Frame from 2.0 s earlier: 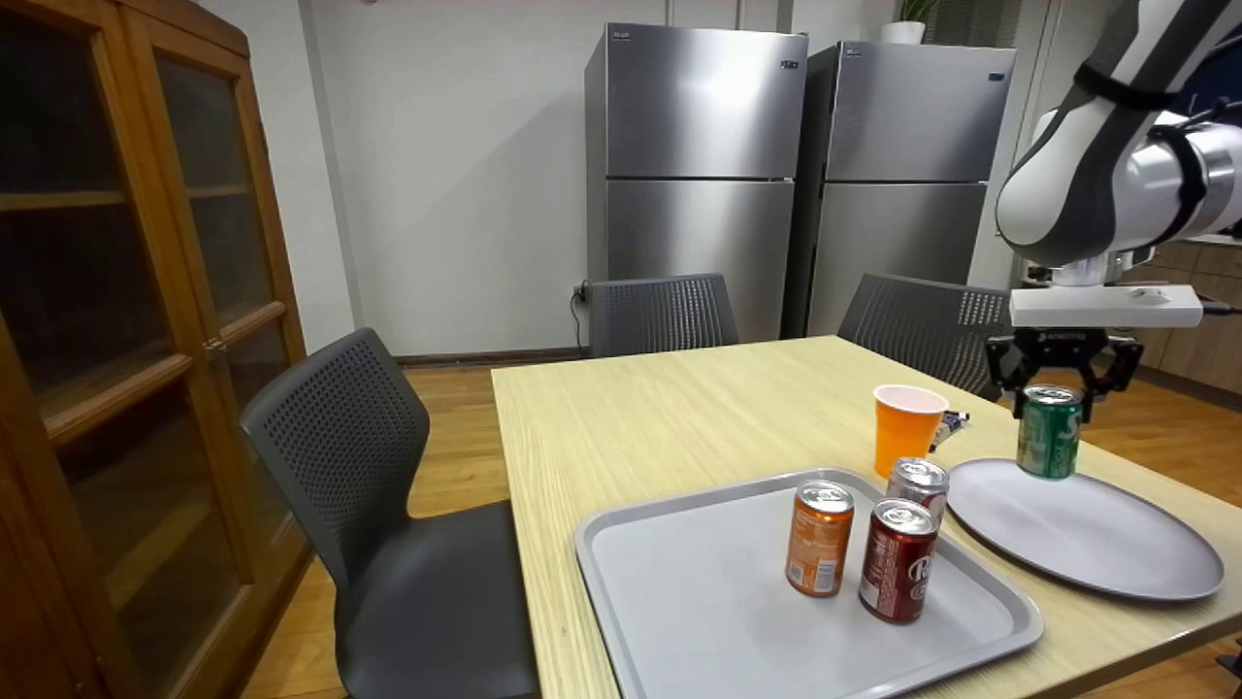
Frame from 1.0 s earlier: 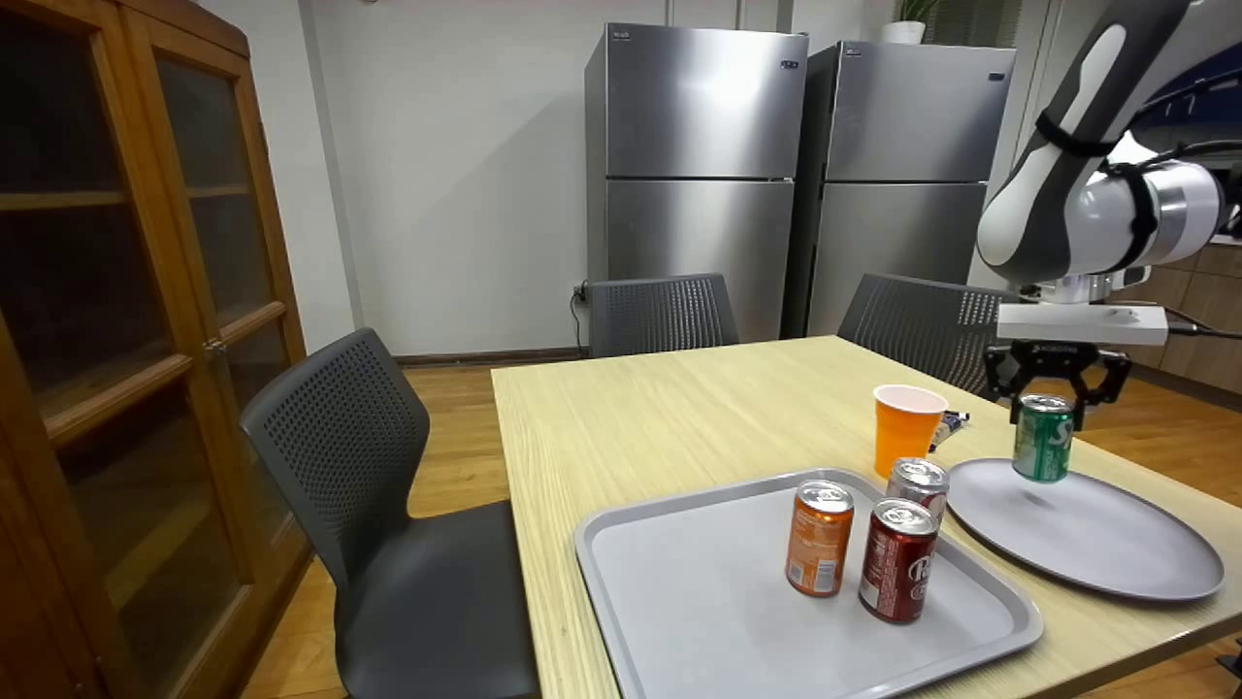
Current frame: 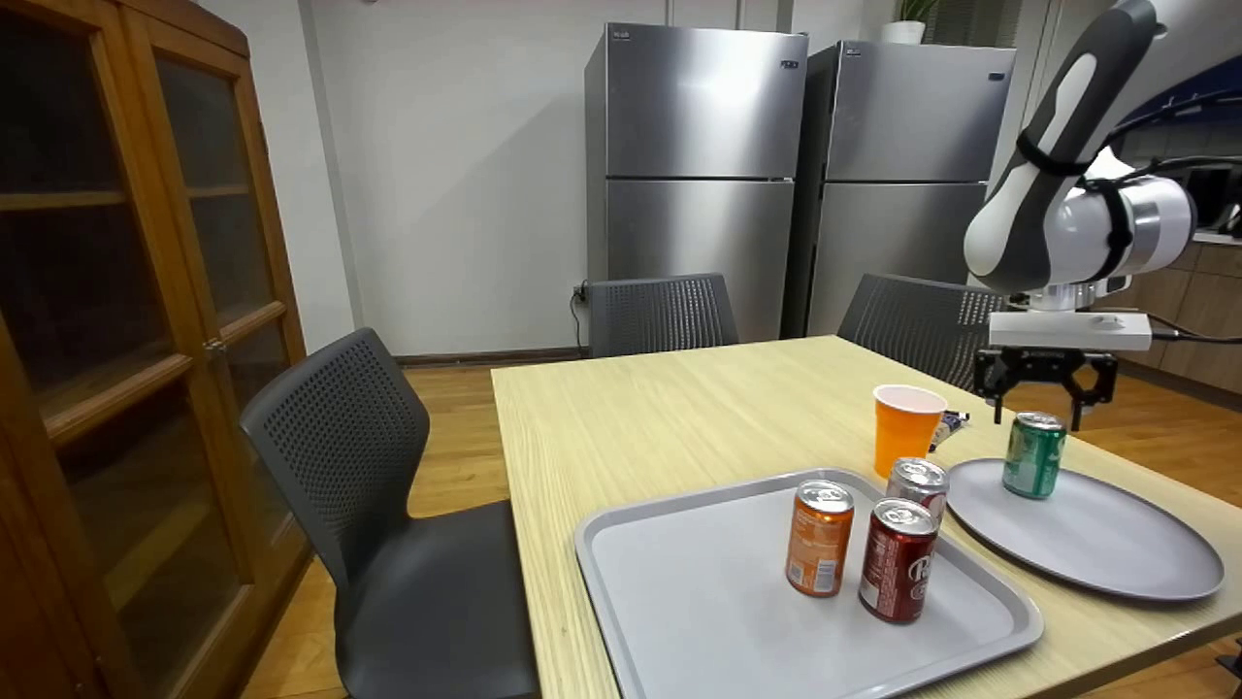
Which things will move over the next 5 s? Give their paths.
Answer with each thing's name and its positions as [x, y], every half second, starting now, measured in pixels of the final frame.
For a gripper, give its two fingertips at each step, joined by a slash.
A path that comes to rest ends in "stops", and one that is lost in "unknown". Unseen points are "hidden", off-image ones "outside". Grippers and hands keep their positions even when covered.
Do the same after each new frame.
gripper: [1071, 427]/[1003, 423] [1073, 410]/[993, 405] [1051, 387]/[973, 382] [1025, 381]/[946, 378] [1015, 391]/[931, 388] [1007, 418]/[918, 415] [990, 437]/[900, 435] [984, 453]/[895, 452] [981, 473]/[892, 472] [967, 487]/[879, 485] [953, 493]/[872, 489]

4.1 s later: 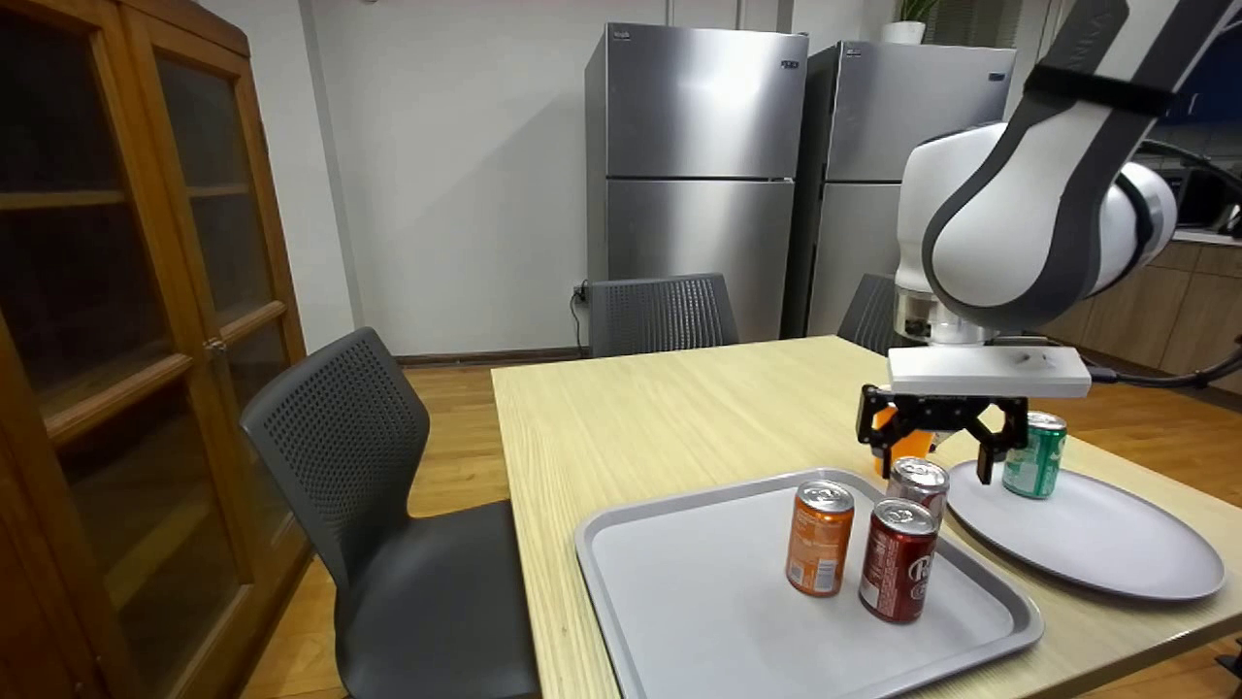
silver soda can: [912, 511] [910, 511] [908, 511] [914, 502] [933, 479] [965, 468] [999, 459] [1035, 455] [1074, 459] [1107, 467] [1120, 471]
gripper: [978, 477]/[889, 476] [963, 490]/[876, 487] [944, 495]/[878, 492] [946, 488]/[888, 485] [961, 464]/[904, 461] [995, 444]/[937, 442] [1029, 441]/[969, 438] [1069, 441]/[1007, 438] [1110, 444]/[1045, 440] [1148, 452]/[1081, 449] [1162, 459]/[1094, 455]

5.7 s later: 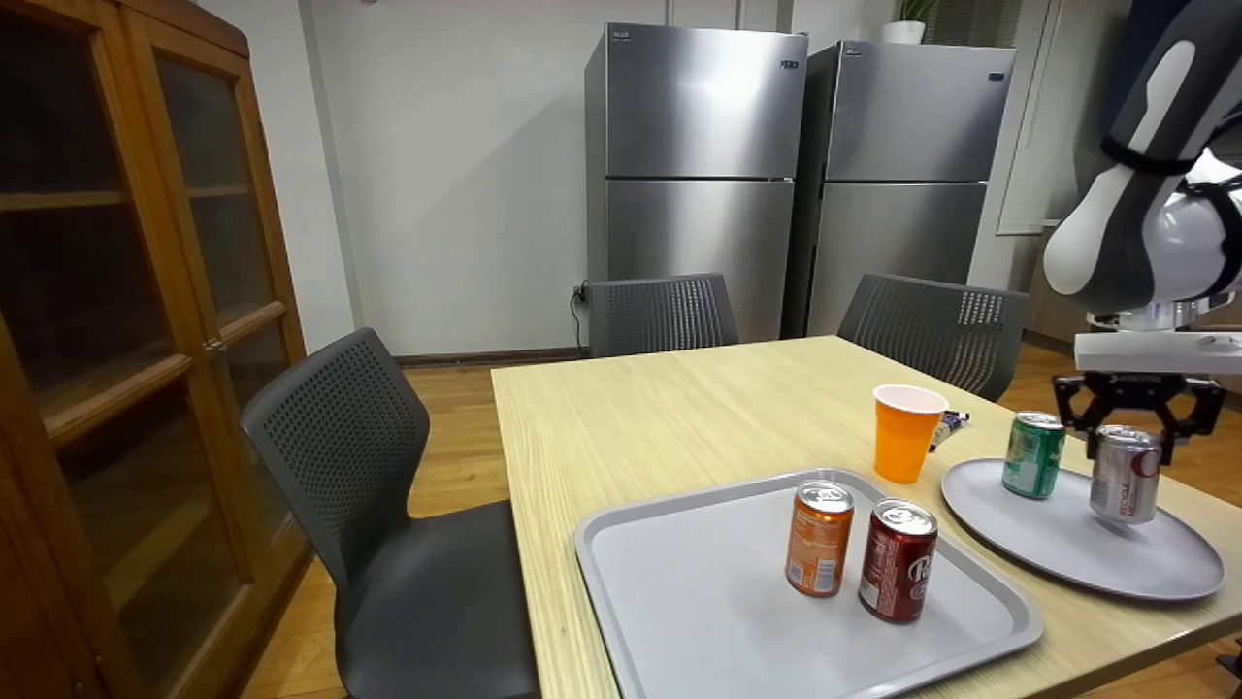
gripper: [1162, 461]/[1096, 457] [1155, 458]/[1091, 455] [1158, 455]/[1083, 453] [1167, 445]/[1074, 442] [1161, 436]/[1069, 434] [1140, 412]/[1051, 411] [1128, 392]/[1038, 393] [1089, 379]/[1002, 384] [1085, 375]/[997, 380] [1052, 370]/[972, 375] [996, 375]/[929, 383]

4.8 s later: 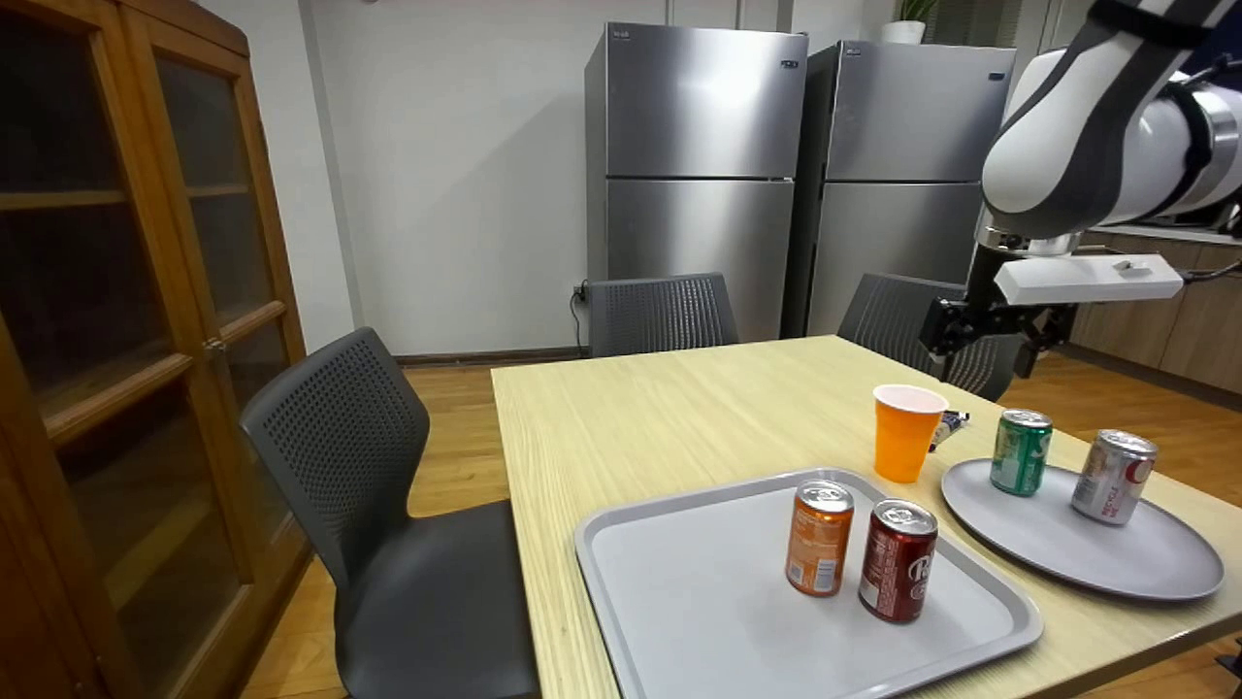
gripper: [1016, 373]/[944, 380] [969, 378]/[908, 387] [925, 387]/[871, 400] [896, 402]/[847, 419] [865, 421]/[819, 443] [849, 447]/[807, 476] [852, 464]/[812, 496] [857, 482]/[817, 515] [857, 494]/[820, 530] [851, 496]/[815, 531] [838, 508]/[813, 531]

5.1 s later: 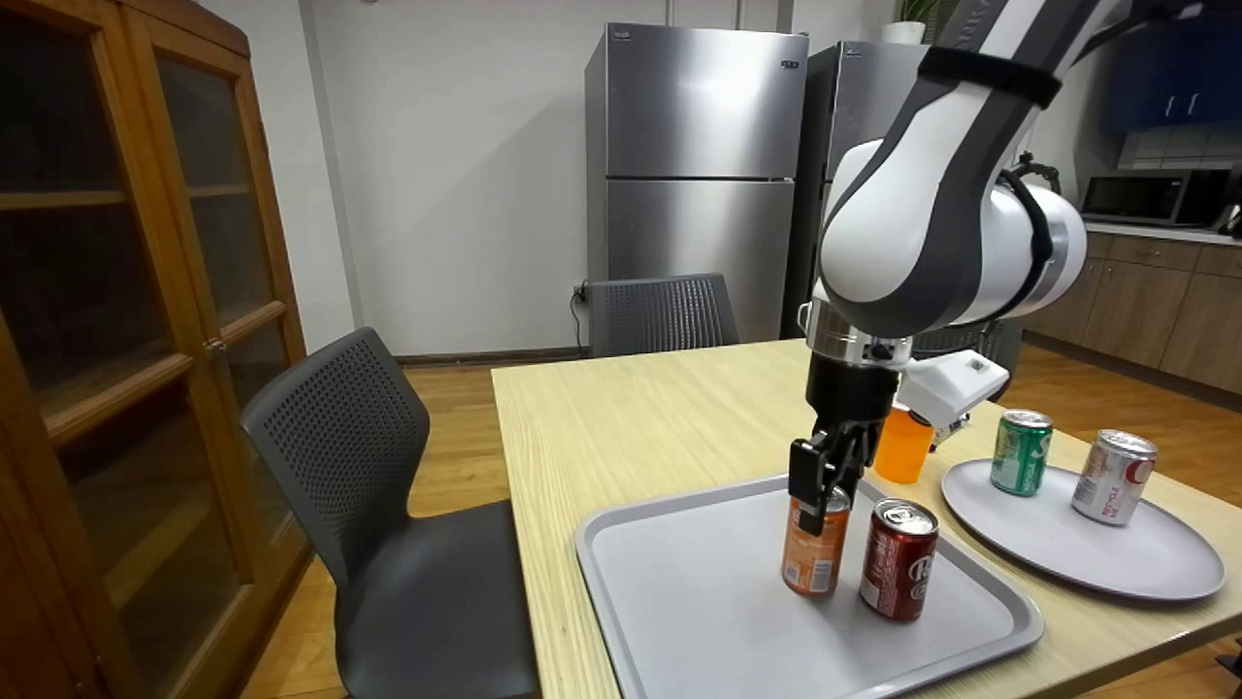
orange soda can: [815, 540] [807, 517] [815, 488] [850, 468] [891, 457] [936, 453] [979, 461] [992, 468] [994, 473] stops
gripper: [837, 507]/[812, 530] [829, 489]/[804, 511] [836, 458]/[809, 477] [873, 441]/[844, 457] [918, 431]/[887, 445] [960, 429]/[927, 442] [1011, 436]/[971, 448] [1030, 453]/[985, 463] [1033, 456]/[987, 464] [1036, 449]/[976, 458] [1034, 426]/[964, 435]

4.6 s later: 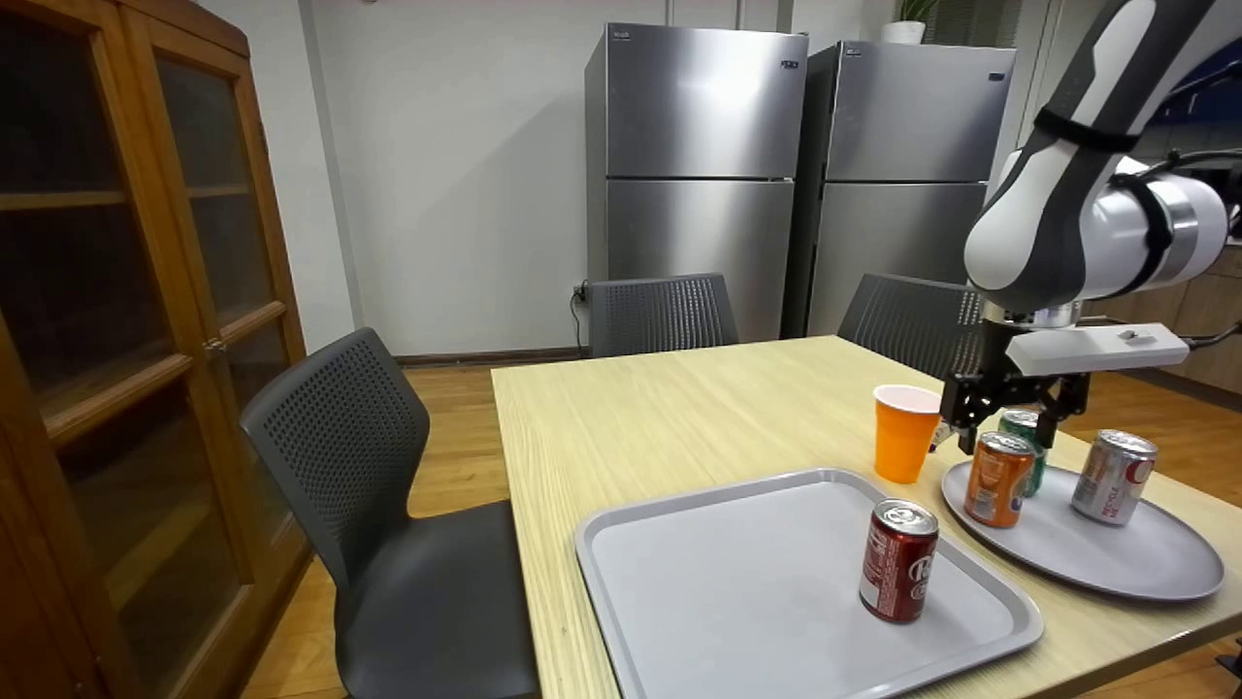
gripper: [1038, 445]/[972, 453] [1030, 419]/[960, 428] [987, 392]/[918, 402] [936, 398]/[866, 409] [923, 411]/[852, 423] [922, 424]/[852, 436] [925, 458]/[859, 473] [923, 488]/[859, 508] [930, 512]/[866, 535] [924, 534]/[880, 550] [924, 524]/[882, 539]

